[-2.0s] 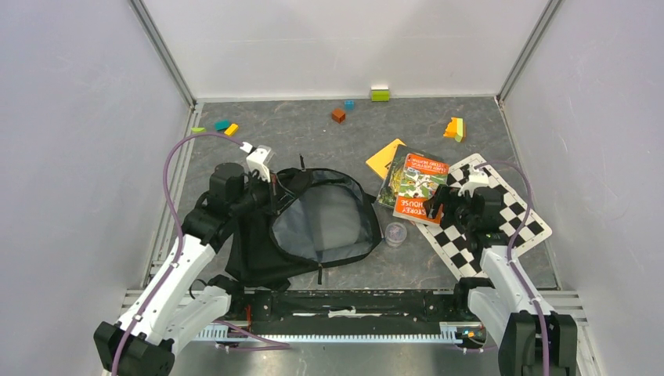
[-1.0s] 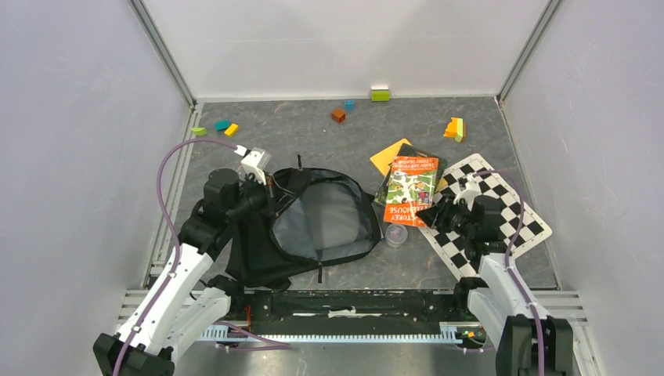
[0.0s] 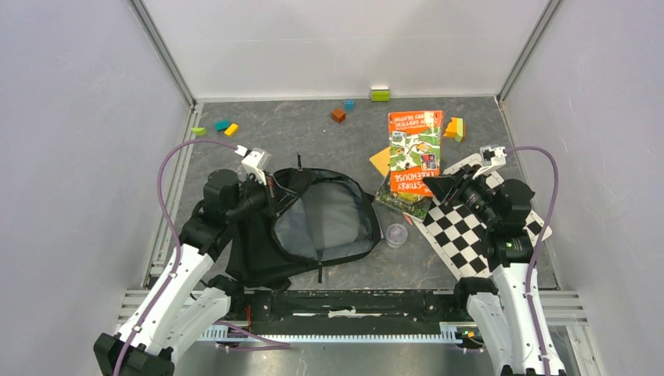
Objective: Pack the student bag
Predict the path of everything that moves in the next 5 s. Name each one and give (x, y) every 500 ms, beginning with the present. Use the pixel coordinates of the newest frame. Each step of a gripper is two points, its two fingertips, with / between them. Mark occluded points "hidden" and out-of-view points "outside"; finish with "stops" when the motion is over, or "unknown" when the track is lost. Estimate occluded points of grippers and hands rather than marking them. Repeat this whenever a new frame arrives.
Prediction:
orange Treehouse book: (415, 154) (353, 186) (336, 214) (324, 219) (314, 218) (300, 207) hidden hidden hidden (289, 212) (289, 212)
robot's right gripper: (425, 177)/(429, 177) (369, 209)/(372, 206) (356, 232)/(359, 230) (334, 227)/(338, 225) (330, 227)/(334, 225) (316, 220)/(319, 219) (312, 226)/(316, 224) (297, 229)/(301, 227) (298, 217)/(316, 205) (360, 191)/(385, 179) (421, 210)/(447, 214)

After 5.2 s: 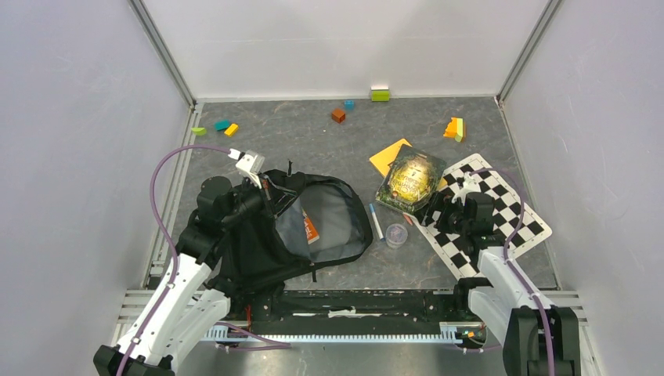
dark green and gold book: (411, 181) (411, 181) (409, 180) (408, 180) (407, 180) (406, 180) (406, 180) (397, 180) (389, 181) (385, 181) (378, 181)
white and blue marker: (376, 221) (376, 221) (376, 221) (376, 221) (376, 221) (376, 221) (376, 221) (381, 223) (387, 224) stops
robot's right gripper: (415, 213)/(436, 217) (409, 210)/(423, 214) (414, 213)/(415, 213) (409, 218)/(418, 222) (405, 213)/(412, 218) (401, 213)/(406, 218) (398, 209)/(402, 215) (401, 204)/(402, 205) (409, 196)/(410, 196) (412, 193)/(413, 193) (402, 192)/(403, 192)

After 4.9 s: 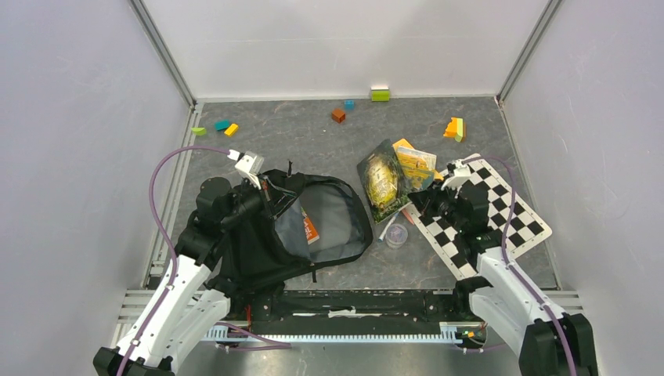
dark green and gold book: (384, 181) (369, 180) (364, 179) (360, 179) (354, 190) (348, 202) (336, 222) (314, 238) (298, 230) (291, 222) (292, 221)
robot's right gripper: (409, 194)/(410, 194) (388, 193)/(389, 192) (377, 197)/(384, 193) (376, 190)/(377, 189) (385, 185)/(387, 184) (368, 222)/(369, 221) (359, 225)/(360, 224) (335, 243)/(336, 242) (308, 223)/(309, 223) (301, 219)/(311, 215) (314, 212)/(332, 202)

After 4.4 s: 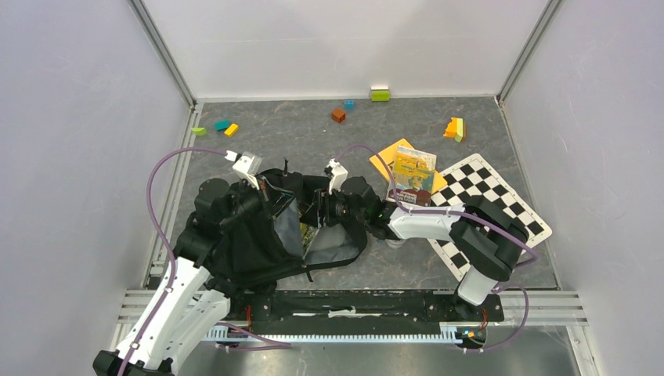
yellow illustrated paperback: (411, 178) (411, 178) (411, 178) (411, 178) (410, 178) (409, 178) (403, 175) (400, 159) (384, 169) (375, 176) (370, 179)
robot's right gripper: (301, 219)/(311, 215) (313, 212)/(332, 202) (378, 188)/(404, 181) (421, 201)/(443, 207) (415, 200)/(430, 205) (412, 202)/(422, 206) (415, 200)/(416, 201) (417, 187)/(418, 187) (404, 188)/(405, 187) (394, 192)/(396, 191) (388, 187)/(390, 185)

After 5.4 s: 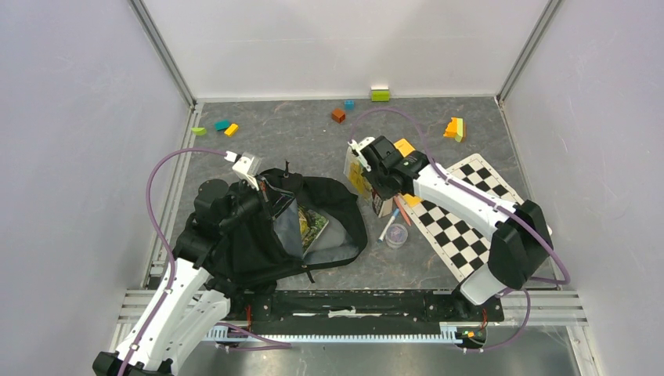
yellow illustrated paperback: (367, 181) (358, 181) (349, 181) (340, 191) (332, 218) (321, 222) (299, 225) (292, 224) (292, 221) (292, 217) (293, 215)
robot's right gripper: (386, 191)/(387, 190) (373, 199)/(387, 188) (371, 181)/(376, 177) (353, 207)/(356, 204) (343, 232)/(345, 230) (324, 234)/(327, 233) (303, 240)/(306, 239) (297, 227)/(301, 227) (290, 225)/(294, 224) (291, 219)/(306, 213) (320, 211)/(337, 203)

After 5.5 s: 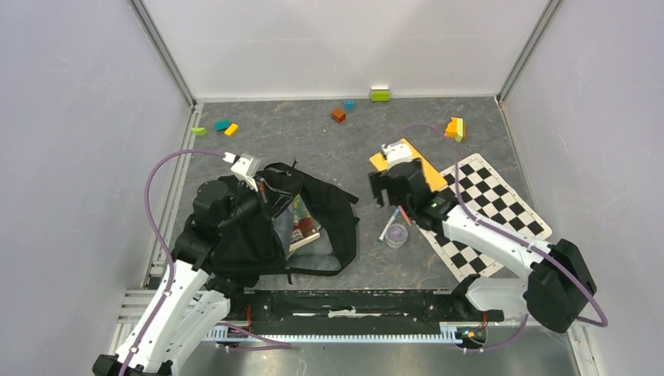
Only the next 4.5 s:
plain yellow notebook: (408, 171) (408, 171) (408, 171) (395, 173) (381, 175) (381, 175) (381, 175) (386, 174) (371, 177) (356, 181)
checkered chess mat: (479, 217) (476, 217) (470, 217) (459, 219) (449, 221) (448, 221) (446, 220) stops
white and blue marker: (389, 224) (389, 224) (389, 224) (381, 229) (372, 234) stops
orange pen: (400, 207) (400, 207) (400, 207) (383, 210) (365, 213) stops
robot's left gripper: (292, 194)/(292, 194) (292, 193)/(292, 193) (291, 192)/(295, 193) (287, 172)/(307, 179) (339, 165)/(360, 168) (353, 169)/(374, 167) (354, 178)/(371, 175) (365, 181)/(373, 180) (371, 169)/(377, 168) (375, 160)/(384, 159)
robot's right gripper: (378, 190)/(406, 181) (422, 180)/(448, 175) (421, 175)/(440, 173) (407, 184)/(421, 182) (392, 190)/(407, 187) (399, 171)/(416, 171) (397, 169)/(409, 170) (395, 172)/(408, 174) (392, 170)/(405, 171) (367, 183)/(379, 182)

